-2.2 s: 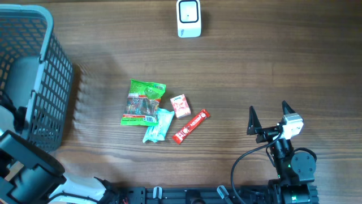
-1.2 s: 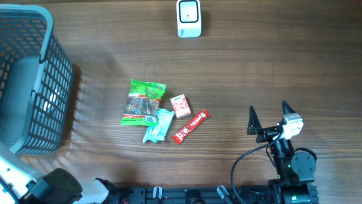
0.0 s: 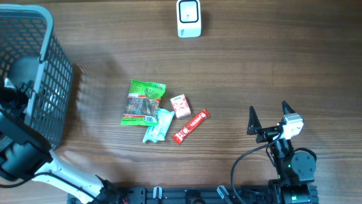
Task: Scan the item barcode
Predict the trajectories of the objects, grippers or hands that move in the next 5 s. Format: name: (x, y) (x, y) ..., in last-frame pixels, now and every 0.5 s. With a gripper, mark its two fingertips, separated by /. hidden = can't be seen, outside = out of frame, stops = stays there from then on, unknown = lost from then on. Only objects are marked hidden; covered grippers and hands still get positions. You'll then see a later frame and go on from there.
small green and white box: hidden hidden hidden hidden hidden (148, 65) (223, 107) (225, 112) stops
robot's left gripper: (35, 116)/(50, 95) (39, 98)/(61, 91) (41, 102)/(62, 100) (50, 102)/(51, 102) outside (165, 67)/(166, 67) (223, 109)/(225, 109) (216, 96)/(234, 95) (151, 74)/(177, 69) (135, 77)/(160, 70) (135, 77)/(160, 70)
robot's right gripper: (250, 109)/(279, 103) (250, 109)/(279, 103) (250, 109)/(279, 103) (250, 109)/(279, 103) (250, 109)/(279, 103) (250, 109)/(279, 103) (250, 109)/(279, 103) (249, 109)/(279, 103) (251, 108)/(279, 104) (262, 87)/(296, 88) (246, 104)/(256, 106)

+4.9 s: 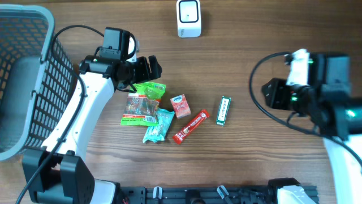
small green and white box: (223, 111) (223, 111) (223, 111) (223, 111) (223, 110) (238, 92) hidden (245, 84) stops
robot's right gripper: (259, 91)/(270, 93) (233, 108)/(240, 110) (225, 114)/(231, 114) (224, 114)/(230, 115) (224, 111)/(228, 112) (243, 100)/(243, 100) (233, 93)/(239, 92) (238, 93)/(249, 95) (236, 92)/(247, 94) (240, 87)/(249, 88) (242, 91)/(250, 92)

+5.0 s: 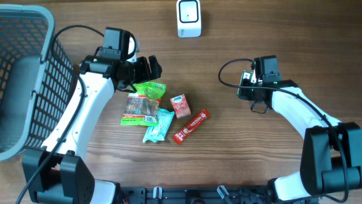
small green and white box: (244, 84) (242, 85) (240, 86) (238, 86) (237, 85) (237, 81) (242, 75) stops
robot's right gripper: (242, 91)/(250, 92) (238, 92)/(246, 93) (240, 92)/(241, 92) (239, 89)/(246, 90) (239, 83)/(245, 85) (239, 83)/(239, 83) (258, 79)/(264, 79) (232, 67)/(247, 67) (235, 81)/(246, 81) (239, 75)/(247, 76) (243, 81)/(246, 81)

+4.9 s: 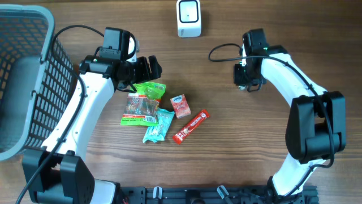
small green and white box: (242, 76) (238, 76) (235, 76) (233, 76) (234, 75) hidden (244, 81) (246, 82) (244, 82) (243, 81) hidden
robot's right gripper: (241, 82)/(244, 82) (252, 80)/(256, 80) (240, 83)/(241, 83) (231, 81)/(241, 81) (233, 84)/(238, 84) (242, 85)/(247, 84) (243, 95)/(248, 93) (242, 95)/(250, 93) (239, 94)/(248, 91) (224, 93)/(238, 89) (228, 86)/(228, 86)

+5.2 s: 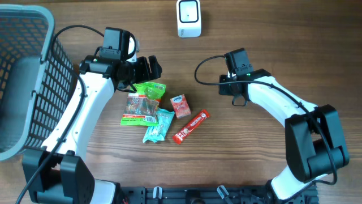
small green and white box: hidden hidden hidden hidden hidden (234, 83) (231, 81) (217, 80) (201, 84) (189, 89) (192, 87)
robot's right gripper: (227, 86)/(229, 87) (233, 83)/(238, 83) (233, 88)/(239, 89) (237, 96)/(248, 96) (235, 90)/(251, 86) (234, 94)/(246, 91) (241, 90)/(246, 89) (223, 95)/(227, 91) (197, 96)/(200, 93) stops

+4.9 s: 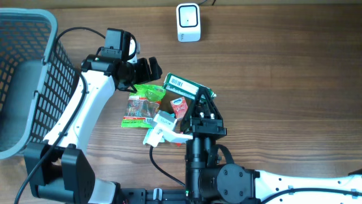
small green and white box: (189, 88) (203, 86) (202, 86) (201, 83) (221, 70) (231, 62) (226, 57) (209, 36) (187, 7) (184, 7) (191, 6)
robot's right gripper: (195, 95)/(198, 93) (207, 90)/(211, 88) (207, 90)/(212, 88) (205, 85)/(210, 84) (225, 77)/(231, 76) (235, 68)/(239, 66) (242, 57)/(246, 55) (218, 47)/(224, 43) (177, 12)/(182, 10) (182, 23)/(186, 22) (189, 23)/(192, 24)

